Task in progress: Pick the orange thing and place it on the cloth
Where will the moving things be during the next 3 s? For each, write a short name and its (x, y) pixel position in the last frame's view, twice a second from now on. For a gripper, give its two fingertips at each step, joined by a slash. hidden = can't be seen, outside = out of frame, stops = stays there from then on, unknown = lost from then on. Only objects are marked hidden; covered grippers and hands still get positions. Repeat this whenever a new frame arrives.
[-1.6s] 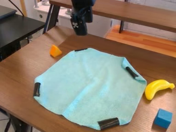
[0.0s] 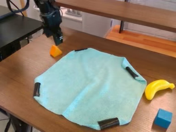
orange triangular block: (56, 51) (56, 51) (56, 51) (58, 50) (61, 49) (58, 59) (50, 76)
black robot gripper: (59, 44)/(48, 36) (58, 49)/(49, 41) (57, 53)/(50, 46) (61, 52)/(54, 45) (64, 51)/(58, 44) (60, 61)/(55, 55) (52, 79)/(47, 72)

